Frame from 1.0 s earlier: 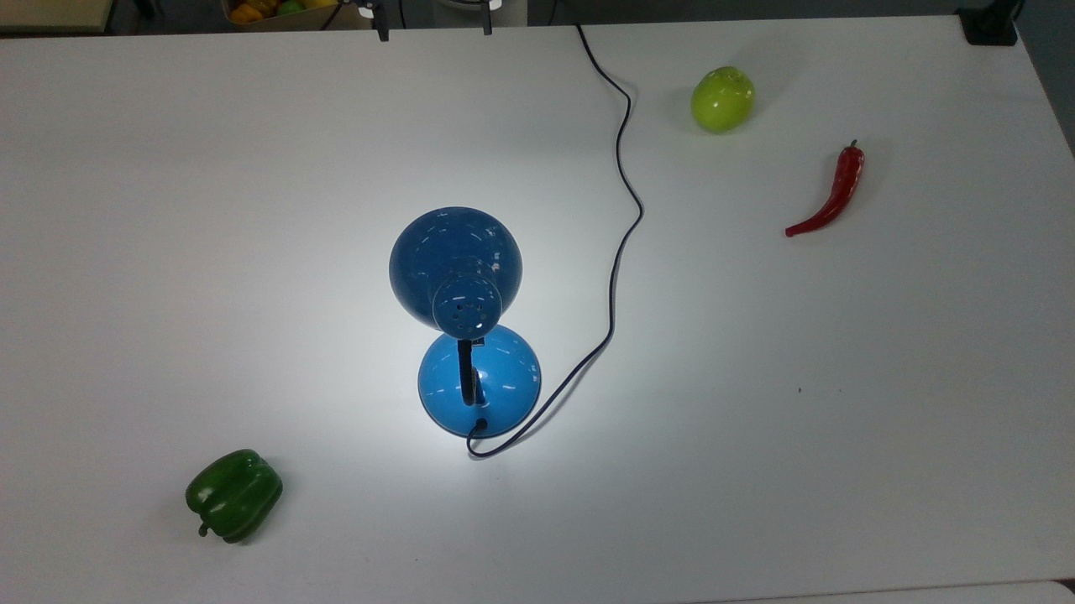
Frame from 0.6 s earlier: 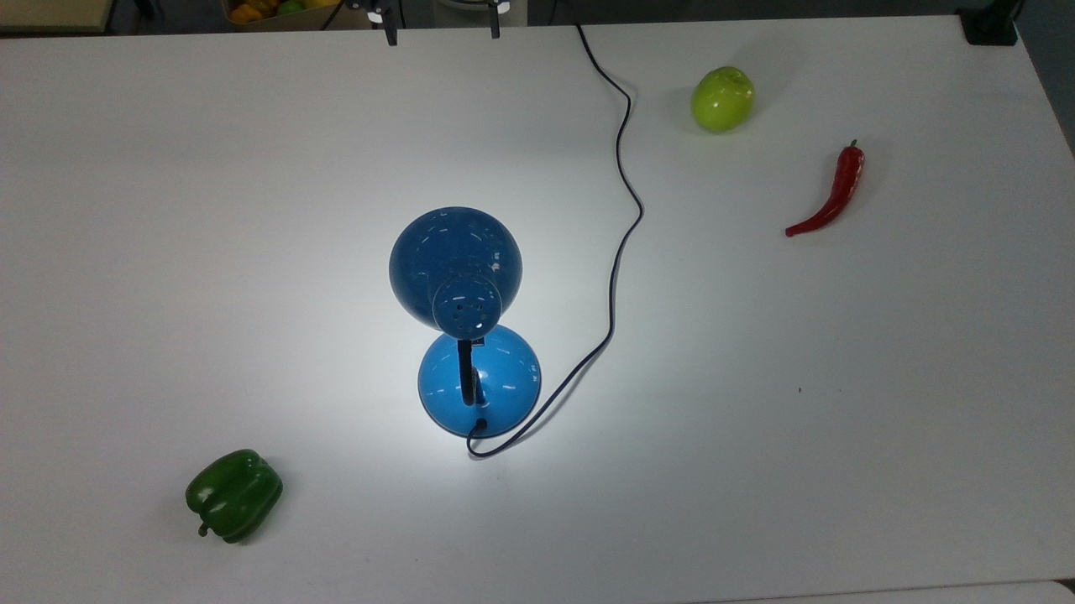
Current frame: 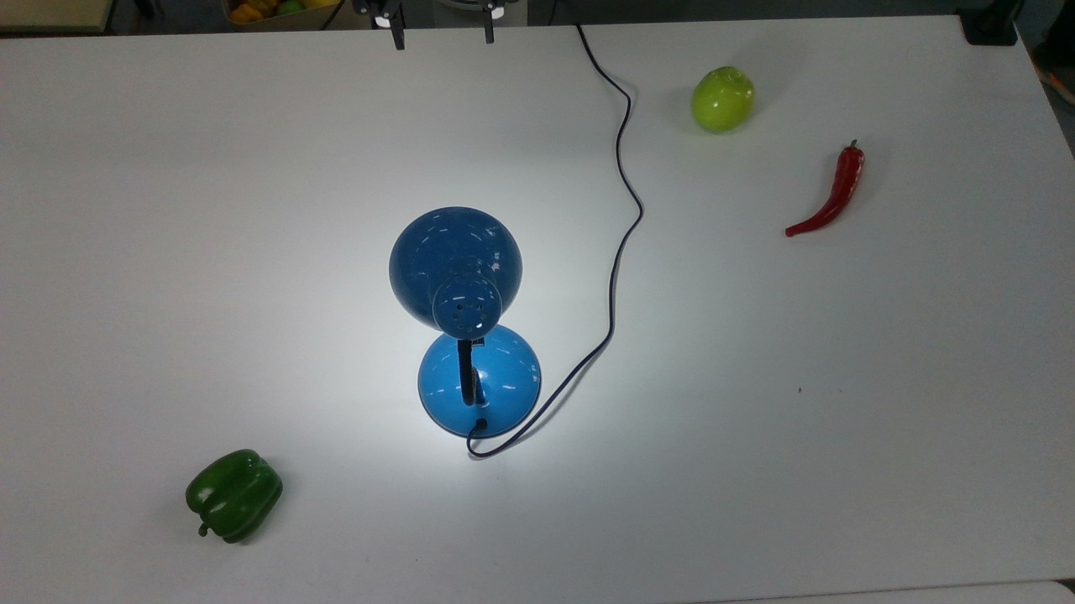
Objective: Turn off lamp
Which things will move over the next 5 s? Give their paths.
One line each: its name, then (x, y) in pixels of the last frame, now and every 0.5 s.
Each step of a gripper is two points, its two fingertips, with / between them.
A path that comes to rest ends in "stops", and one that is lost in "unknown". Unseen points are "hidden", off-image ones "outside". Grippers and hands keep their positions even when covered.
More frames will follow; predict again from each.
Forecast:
black two-finger gripper: (400, 49)/(490, 42) (425, 55)/(468, 53) (445, 70)/(455, 70) (450, 110)/(459, 110) (452, 161)/(460, 161) (457, 223)/(465, 223) (457, 272)/(465, 272) (458, 303)/(466, 303) (460, 322)/(468, 322) (462, 329)/(470, 329) (469, 330)/(478, 330)

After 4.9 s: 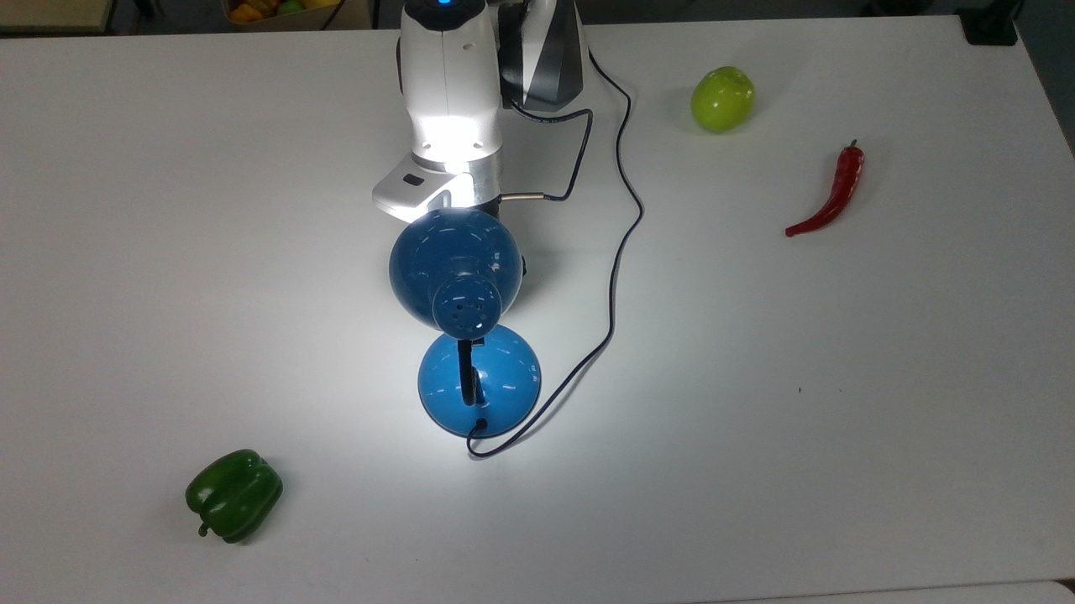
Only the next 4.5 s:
black two-finger gripper: (469, 329)/(477, 329) (472, 332)/(480, 332) (472, 337)/(480, 337) (471, 330)/(482, 330) (467, 277)/(489, 276) (441, 149)/(501, 144) (412, 44)/(507, 40) outside (393, 50)/(496, 42) (386, 54)/(489, 44)

